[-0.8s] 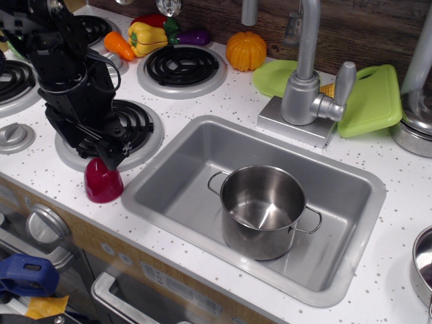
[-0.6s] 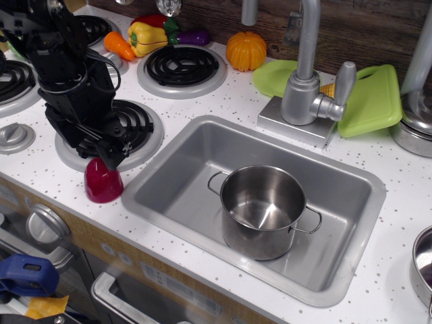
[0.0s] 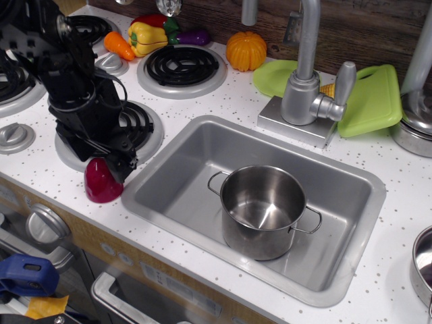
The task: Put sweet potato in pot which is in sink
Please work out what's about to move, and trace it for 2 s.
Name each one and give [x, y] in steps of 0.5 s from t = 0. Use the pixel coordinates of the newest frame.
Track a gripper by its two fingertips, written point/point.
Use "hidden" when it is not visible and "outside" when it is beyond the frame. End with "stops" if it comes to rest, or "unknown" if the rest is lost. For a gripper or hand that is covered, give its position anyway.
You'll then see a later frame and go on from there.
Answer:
dark red toy sweet potato: [103, 180] [102, 181] [99, 186] [157, 172] [214, 159]
black robot gripper: [83, 160]/[121, 182] [82, 174]/[120, 194] [82, 182]/[117, 200] [139, 170]/[176, 186] [196, 157]/[234, 172]

